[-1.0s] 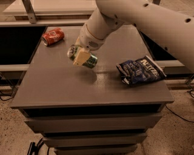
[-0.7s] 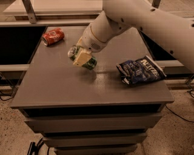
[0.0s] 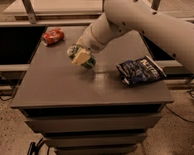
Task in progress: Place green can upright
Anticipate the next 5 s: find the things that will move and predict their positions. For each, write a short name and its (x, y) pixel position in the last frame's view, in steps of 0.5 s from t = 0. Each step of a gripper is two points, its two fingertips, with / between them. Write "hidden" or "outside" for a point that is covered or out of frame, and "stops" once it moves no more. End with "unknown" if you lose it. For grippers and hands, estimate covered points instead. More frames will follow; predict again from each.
green soda can: (82, 57) (81, 55) (81, 54) (81, 52) (83, 51) (84, 46) (84, 44) (80, 45) (77, 47) (76, 49) (76, 49)
robot gripper: (72, 64)/(76, 47) (71, 61)/(76, 46) (71, 58)/(76, 44) (71, 55)/(77, 42) (73, 52)/(80, 40) (74, 47)/(81, 36) (75, 45)/(81, 33) (71, 46)/(78, 34) (68, 47)/(75, 36) (66, 50)/(74, 38) (66, 54)/(76, 36)

